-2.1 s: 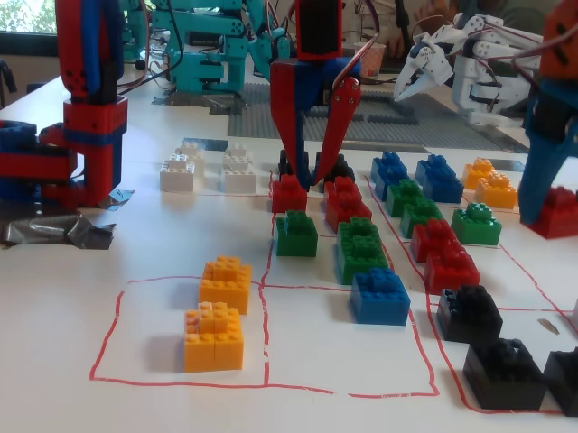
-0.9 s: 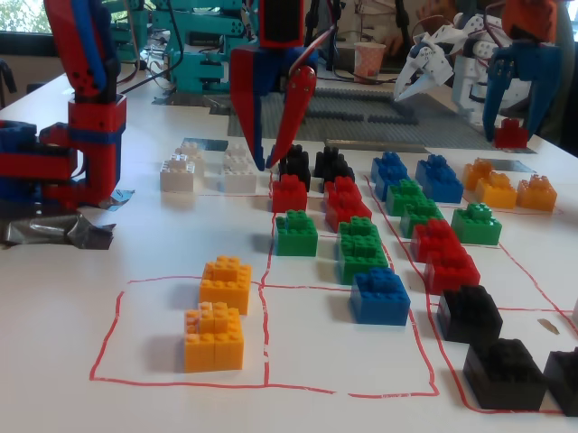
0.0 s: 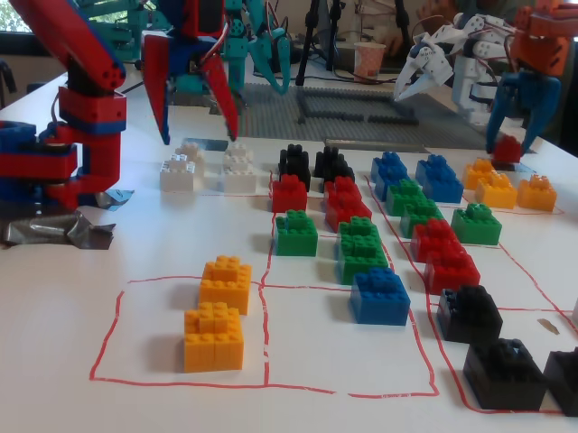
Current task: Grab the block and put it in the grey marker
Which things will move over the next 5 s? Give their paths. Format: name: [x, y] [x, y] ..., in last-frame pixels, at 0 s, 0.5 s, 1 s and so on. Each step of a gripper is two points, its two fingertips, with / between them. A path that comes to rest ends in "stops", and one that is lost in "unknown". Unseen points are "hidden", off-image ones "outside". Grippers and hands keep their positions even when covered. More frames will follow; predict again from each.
white block: [178, 173] [178, 173] [178, 173] [178, 173] [178, 173] [178, 173] [180, 169] [184, 162] [191, 150] [204, 118] [194, 92]
left gripper: [167, 144]/[233, 141] [151, 144]/[219, 144] [149, 150]/[214, 154] [146, 161]/[220, 164] [143, 176]/[211, 177] [147, 185]/[208, 183] [155, 182]/[207, 179] [161, 173]/[206, 171] [169, 159]/[208, 159] [182, 128]/[220, 124] [175, 102]/[208, 88]
right gripper: [490, 152]/[521, 155] [471, 149]/[520, 159] [484, 134]/[534, 143] [487, 118]/[514, 122] [489, 139]/[496, 142] [502, 164]/[511, 168] [510, 176]/[518, 180] [511, 178]/[520, 183] [513, 180]/[521, 186] [514, 181]/[522, 187] [521, 190]/[528, 196]

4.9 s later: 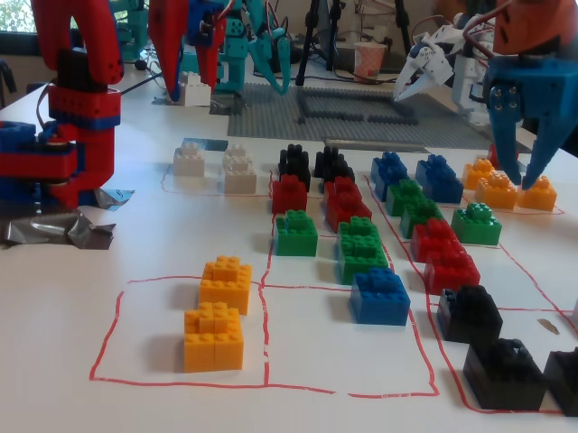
white block: [194, 90] [191, 101] [195, 112] [201, 125] [204, 133] stops
black block: [573, 382] [573, 382] [573, 382] [573, 382] [573, 382] [573, 382] [573, 382] [570, 384] [562, 388] hidden hidden
left gripper: [174, 100]/[210, 87] [178, 112]/[204, 96] [188, 124]/[208, 105] [194, 136]/[213, 117] [195, 140]/[214, 123] [190, 135]/[209, 121] [187, 121]/[206, 109] [190, 95]/[202, 89] [219, 69]/[226, 64] [271, 64]/[279, 62] [309, 77]/[317, 74]
right gripper: [517, 183]/[525, 189] [536, 217]/[541, 224] [543, 232]/[546, 240] [541, 223]/[544, 231] stops

